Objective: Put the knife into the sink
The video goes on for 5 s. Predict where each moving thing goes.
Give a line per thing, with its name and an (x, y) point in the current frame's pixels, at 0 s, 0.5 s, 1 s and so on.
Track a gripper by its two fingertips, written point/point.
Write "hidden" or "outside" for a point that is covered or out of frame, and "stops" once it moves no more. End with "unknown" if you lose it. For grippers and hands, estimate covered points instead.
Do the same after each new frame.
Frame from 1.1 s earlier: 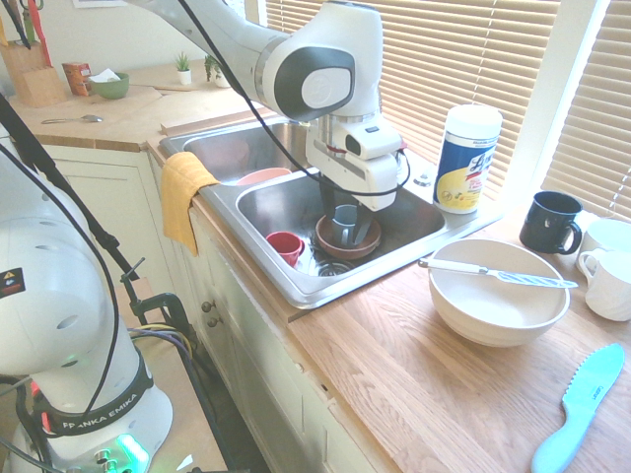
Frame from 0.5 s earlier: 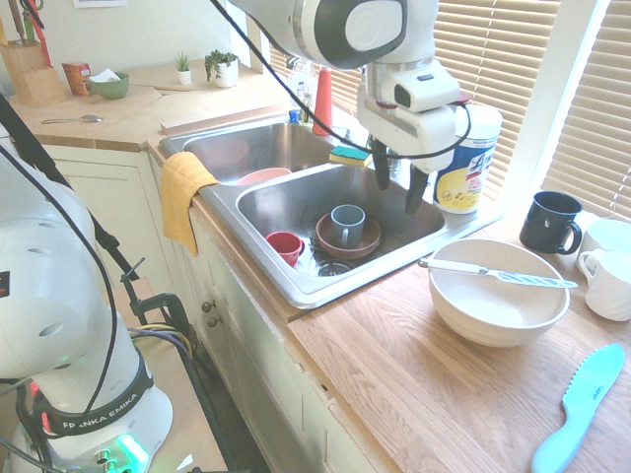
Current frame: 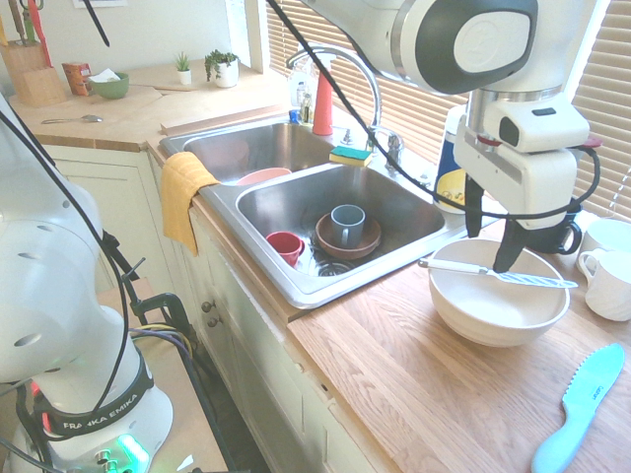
white-handled knife with blue patterned blade: (498, 274) (498, 274) (498, 275) (498, 277) (496, 274) (484, 244) (444, 166) (363, 193) (333, 240) (339, 261) (341, 267)
gripper: (501, 265)/(474, 232) (481, 291)/(458, 256) (481, 296)/(458, 261) (474, 288)/(459, 265) (465, 286)/(457, 274) (465, 262)/(463, 259) (412, 176)/(410, 174) (345, 210)/(343, 209) (320, 251)/(318, 249) (328, 270)/(327, 268) (331, 273)/(329, 271)

